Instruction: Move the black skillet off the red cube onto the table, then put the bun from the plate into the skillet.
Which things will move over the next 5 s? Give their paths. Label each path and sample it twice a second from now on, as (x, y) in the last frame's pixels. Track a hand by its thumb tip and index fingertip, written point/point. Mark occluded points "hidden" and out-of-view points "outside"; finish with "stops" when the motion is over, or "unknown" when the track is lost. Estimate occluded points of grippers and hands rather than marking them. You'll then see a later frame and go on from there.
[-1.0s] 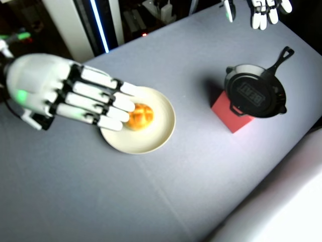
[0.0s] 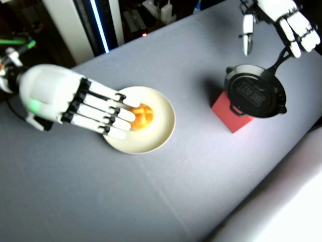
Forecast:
black skillet: (257, 89) (255, 80) (254, 71) (227, 45) (205, 55) (190, 70) (191, 74) stops
golden bun: (139, 116) (139, 116) (139, 116) (139, 116) (139, 116) (139, 116) (139, 116) (139, 115) hidden (184, 66) (184, 77)
left white robot hand: (112, 96)/(139, 104) (113, 95)/(140, 105) (113, 95)/(140, 106) (114, 94)/(140, 107) (115, 94)/(140, 107) (114, 95)/(140, 106) (124, 97)/(150, 104) (130, 104)/(151, 110) (151, 76)/(172, 76) (180, 56)/(207, 48) (185, 48)/(216, 34)
right white robot hand: (247, 54)/(298, 56) (253, 52)/(292, 58) (260, 49)/(285, 60) (248, 31)/(264, 44) (227, 40)/(240, 49) (215, 55)/(229, 62) (209, 36)/(248, 41) (204, 27)/(250, 23) (205, 23)/(247, 23) (212, 10)/(258, 12) (213, 10)/(258, 13)

